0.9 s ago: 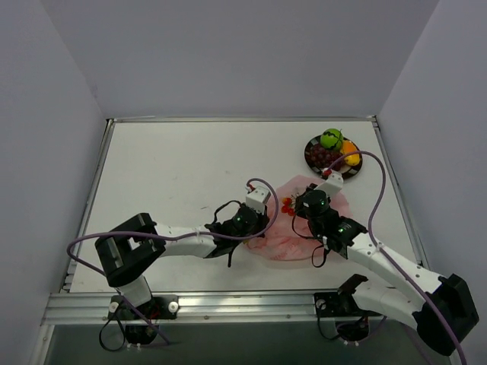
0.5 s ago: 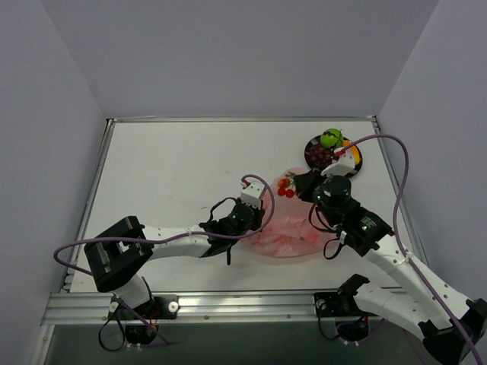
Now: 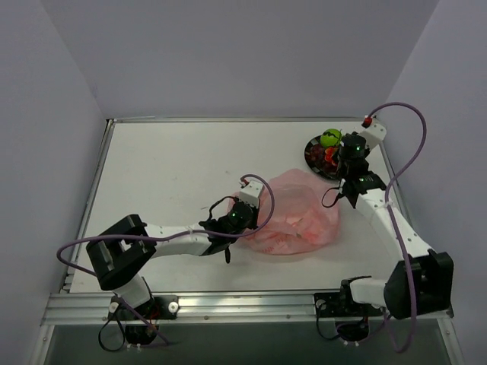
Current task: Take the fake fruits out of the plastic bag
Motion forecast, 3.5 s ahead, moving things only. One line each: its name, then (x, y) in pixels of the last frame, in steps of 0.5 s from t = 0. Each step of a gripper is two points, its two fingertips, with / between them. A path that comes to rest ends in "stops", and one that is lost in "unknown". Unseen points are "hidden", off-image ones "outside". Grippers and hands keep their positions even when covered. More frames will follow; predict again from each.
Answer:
red fake berry cluster with green leaves: (333, 155) (345, 160) (342, 167) stops
pink plastic bag: (288, 214) (288, 214) (289, 214) (294, 215) (318, 223) (335, 233) stops
robot's left gripper: (265, 209)/(265, 209) (265, 210)/(265, 210) (266, 211)/(266, 211) (267, 211)/(267, 211) (297, 222)/(297, 222) (300, 204)/(322, 221) (261, 165)/(290, 179) (201, 163)/(234, 172)
robot's right gripper: (344, 148)/(344, 148) (354, 157)/(354, 157) (345, 158)/(351, 163) (346, 144)/(364, 160) (358, 131)/(378, 148) (357, 131)/(377, 148) (361, 130)/(380, 146) (353, 125)/(370, 141)

